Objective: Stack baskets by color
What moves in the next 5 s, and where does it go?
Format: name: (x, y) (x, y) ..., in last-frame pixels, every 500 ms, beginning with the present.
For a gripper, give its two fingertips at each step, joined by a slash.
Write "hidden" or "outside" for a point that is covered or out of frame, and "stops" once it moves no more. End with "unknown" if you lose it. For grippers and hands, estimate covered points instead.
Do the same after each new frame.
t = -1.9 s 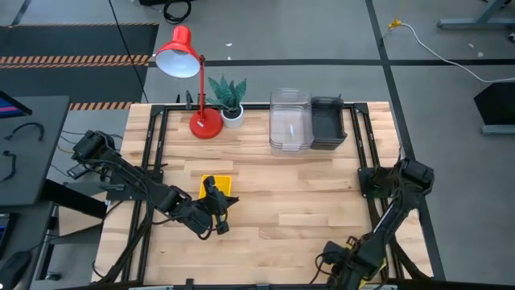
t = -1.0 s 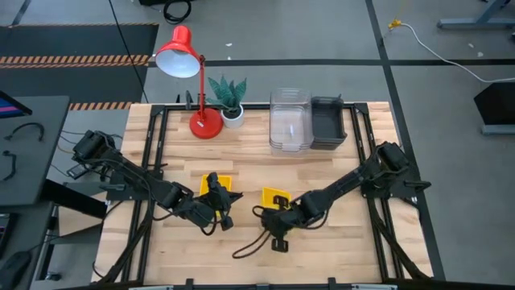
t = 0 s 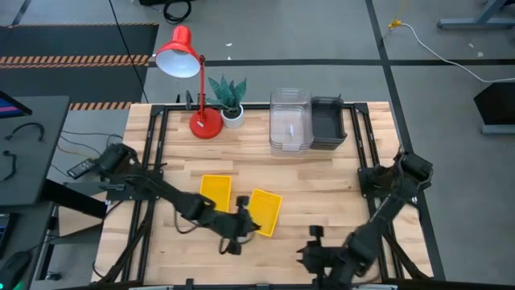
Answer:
yellow basket: (215, 194) (215, 194) (215, 194) (215, 194) (215, 194) (218, 195) (225, 197) (243, 170) (250, 140) (254, 131) (255, 132)
yellow basket: (263, 213) (260, 209) (240, 200) (214, 191) (215, 191) (217, 195) (225, 196) (243, 169) (250, 139) (254, 130) (255, 131)
robot's left gripper: (259, 227)/(259, 228) (261, 228)/(258, 236) (246, 216)/(246, 216) (213, 216)/(213, 216) (217, 209)/(217, 213) (217, 208)/(216, 222) (211, 212)/(211, 219) (240, 192)/(239, 193) (249, 152)/(249, 153) (254, 146)/(254, 147) (254, 144)/(254, 150)
robot's right gripper: (295, 260)/(295, 252) (307, 260)/(307, 253) (306, 257)/(307, 249) (302, 250)/(303, 243) (302, 250)/(303, 243) (302, 250)/(303, 243) (302, 250)/(303, 242) (300, 247)/(301, 240) (297, 243)/(298, 236) stops

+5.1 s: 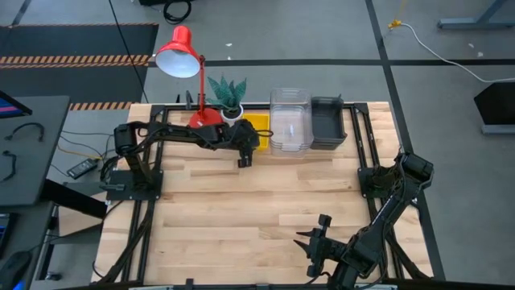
robot's left gripper: (254, 143)/(255, 149) (252, 150)/(252, 156) (252, 148)/(253, 149) (257, 147)/(257, 148) (247, 168)/(248, 169) (238, 159)/(238, 160) (205, 146)/(205, 146) (199, 151)/(199, 151) (200, 160)/(200, 160) (200, 154)/(201, 154) (200, 152)/(200, 153)
robot's right gripper: (294, 240)/(296, 233) (295, 243)/(296, 236) (296, 242)/(297, 235) (308, 235)/(309, 229) (312, 197)/(312, 197) (320, 168)/(320, 168) (321, 168)/(321, 168) (321, 170)/(321, 170) (320, 166)/(320, 166) stops

